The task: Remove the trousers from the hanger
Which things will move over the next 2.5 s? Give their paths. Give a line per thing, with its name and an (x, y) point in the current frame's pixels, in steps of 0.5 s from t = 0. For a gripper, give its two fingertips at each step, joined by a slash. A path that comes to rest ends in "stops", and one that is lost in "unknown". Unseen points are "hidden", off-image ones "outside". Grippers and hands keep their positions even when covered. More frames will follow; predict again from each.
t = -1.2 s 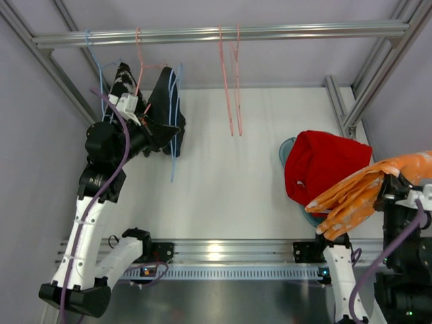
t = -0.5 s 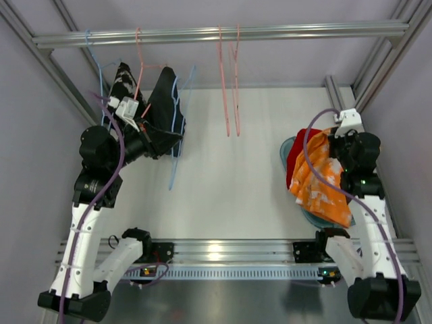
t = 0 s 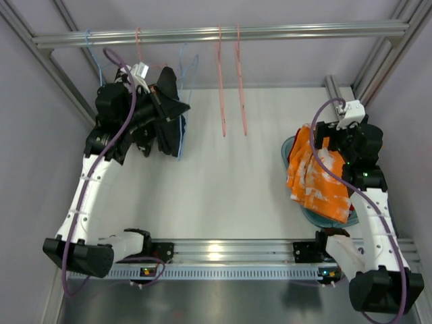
blue hanger: (185, 100) (199, 84) (208, 78) (215, 79) stops
robot's left gripper: (188, 107)/(188, 107) (201, 86)/(201, 86) (212, 84)/(212, 84) (211, 88)/(219, 87) (178, 93)/(201, 100) (158, 140)/(181, 150)
robot's right gripper: (315, 130)/(342, 126) (326, 123)/(356, 121) (326, 127)/(356, 125) (325, 127)/(354, 126) (315, 129)/(343, 126) (294, 152)/(314, 144)

